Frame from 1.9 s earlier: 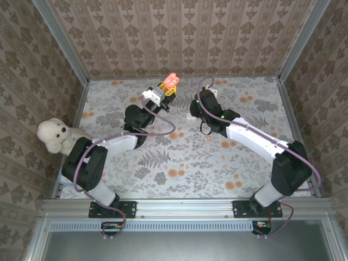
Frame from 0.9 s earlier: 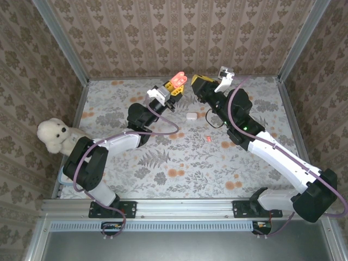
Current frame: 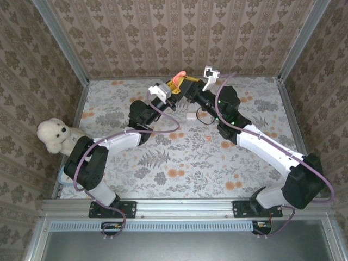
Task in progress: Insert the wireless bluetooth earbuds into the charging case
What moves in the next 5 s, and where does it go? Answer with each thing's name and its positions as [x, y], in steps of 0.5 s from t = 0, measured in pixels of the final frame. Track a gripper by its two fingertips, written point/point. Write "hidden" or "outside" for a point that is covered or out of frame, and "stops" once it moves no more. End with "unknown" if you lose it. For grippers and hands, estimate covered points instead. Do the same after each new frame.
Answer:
pink charging case: [180, 78] [182, 77] [183, 78] [183, 78] [183, 79] [184, 79] [184, 79] [182, 80] [173, 81] [167, 80] [160, 80]
pink earbud: hidden hidden hidden hidden hidden hidden hidden [185, 142] [169, 181] [163, 197] [164, 198]
robot's left gripper: [181, 82]/[184, 85] [183, 82]/[186, 85] [184, 83]/[186, 85] [184, 83]/[187, 86] [184, 83]/[187, 86] [184, 84]/[187, 87] [185, 85]/[187, 87] [184, 84]/[187, 87] [177, 85]/[180, 87] [168, 84]/[171, 86] [158, 83]/[162, 84]
robot's right gripper: [180, 78]/[184, 78] [179, 77]/[183, 77] [180, 78]/[183, 78] [181, 78]/[184, 78] [181, 80]/[184, 80] [182, 82]/[185, 82] [181, 82]/[186, 82] [181, 82]/[187, 81] [186, 88]/[196, 88] [191, 116]/[203, 118] [167, 176]/[177, 170]

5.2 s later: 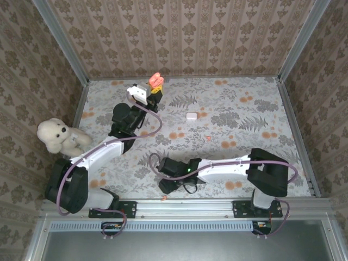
pink charging case: [156, 80] [156, 80] [156, 80] [156, 81] [158, 82] [159, 83] [159, 84] [159, 85] [159, 86] stops
robot's left gripper: [156, 84]/[160, 85] [155, 84]/[159, 86] [155, 84]/[159, 86] [156, 84]/[159, 86] [157, 86]/[161, 87] [159, 87]/[163, 88] [159, 87]/[163, 89] [160, 88]/[163, 90] [159, 90]/[162, 92] stops
robot's right gripper: [163, 187]/[171, 180] [161, 197]/[168, 190] [164, 196]/[167, 193] [175, 167]/[178, 165] [182, 161]/[192, 160] [178, 162]/[188, 162] [178, 168]/[188, 168] [177, 164]/[187, 164] [178, 143]/[188, 144] [176, 156]/[187, 156] [180, 158]/[187, 158]

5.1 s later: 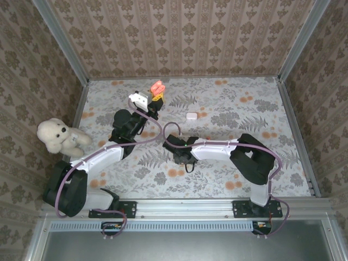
pink charging case: [157, 88] [157, 88] [156, 88] [151, 89] [146, 90] [137, 89] [129, 87] [126, 86] [128, 86] [129, 86] [144, 91]
robot's left gripper: [158, 91]/[161, 93] [157, 91]/[161, 93] [156, 91]/[160, 93] [153, 91]/[156, 93] [145, 93]/[149, 95] [139, 93]/[142, 94] [128, 90]/[132, 91] [126, 89]/[130, 90] [127, 89]/[131, 90] [130, 90]/[134, 91] [147, 96]/[151, 97]
robot's right gripper: [181, 158]/[187, 158] [182, 157]/[186, 157] [169, 147]/[172, 147] [158, 139]/[162, 139] [162, 141]/[169, 141] [159, 143]/[171, 147] [161, 142]/[172, 146] [156, 141]/[167, 144] [161, 143]/[167, 145] [171, 149]/[176, 148] [176, 150]/[182, 148]

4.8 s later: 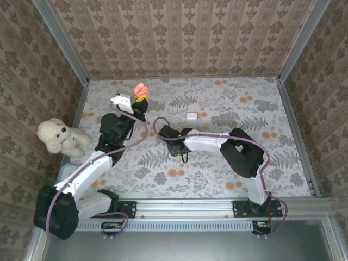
pink charging case: [140, 90] [148, 92] [149, 92] [149, 92] [150, 92] [155, 94] [161, 96] [172, 96] [178, 90] [182, 89] [183, 89]
robot's left gripper: [141, 93]/[145, 94] [149, 95]/[152, 97] [149, 95]/[153, 97] [150, 96]/[153, 97] [150, 95]/[154, 97] [151, 96]/[155, 97] [156, 97]/[159, 99] [172, 99]/[175, 102] [179, 93]/[182, 96] [182, 92]/[185, 96] [183, 93]/[186, 96]
robot's right gripper: [176, 150]/[182, 148] [176, 150]/[183, 149] [176, 150]/[183, 149] [177, 149]/[183, 149] [179, 149]/[183, 149] [185, 143]/[189, 144] [190, 106]/[194, 106] [184, 85]/[188, 86] [180, 85]/[183, 85] [179, 89]/[182, 88] [180, 89]/[182, 88]

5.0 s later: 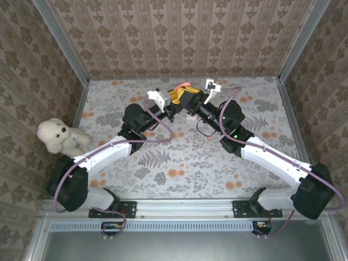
pink charging case: [183, 89] [183, 89] [183, 90] [184, 90] [184, 91] [184, 91] [183, 91] [182, 91] [181, 94] [181, 97] [181, 98]
robot's left gripper: [183, 93]/[186, 96] [184, 94]/[186, 97] [183, 94]/[186, 97] [184, 95]/[186, 98] [184, 96]/[186, 99] [183, 96]/[186, 99] [183, 95]/[186, 98] [182, 95]/[185, 98] [180, 97]/[183, 100] [181, 101]/[184, 104] [181, 100]/[184, 103]
robot's right gripper: [180, 89]/[183, 88] [181, 89]/[184, 88] [181, 90]/[184, 89] [180, 93]/[183, 92] [180, 95]/[184, 93] [180, 95]/[185, 93] [181, 95]/[186, 93] [179, 92]/[185, 91] [178, 92]/[184, 91] [178, 91]/[187, 92] [181, 89]/[192, 91]

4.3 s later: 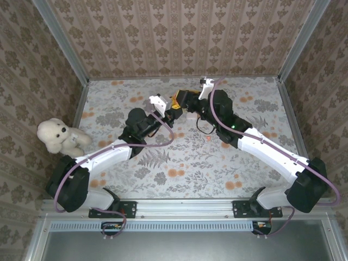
pink charging case: [181, 96] [181, 97] [181, 99] [182, 100] [182, 100] [182, 100] [182, 100] [181, 100] [181, 99] [177, 100] [170, 101]
pink earbud: hidden hidden hidden [182, 104] [182, 104] hidden hidden hidden hidden hidden [169, 104]
robot's left gripper: [181, 100]/[184, 103] [181, 101]/[184, 104] [181, 101]/[184, 103] [181, 102]/[184, 105] [181, 103]/[184, 106] [182, 104]/[184, 107] [182, 104]/[184, 107] [182, 104]/[184, 107] [181, 103]/[184, 106] [180, 105]/[183, 108] [170, 104]/[173, 106]
robot's right gripper: [179, 91]/[186, 92] [177, 90]/[188, 92] [189, 92]/[200, 94] [186, 108]/[194, 110] [178, 112]/[186, 114] [179, 107]/[186, 108] [179, 107]/[186, 108] [177, 107]/[185, 109] [175, 104]/[182, 106] [194, 101]/[203, 102] [206, 133]/[219, 134]

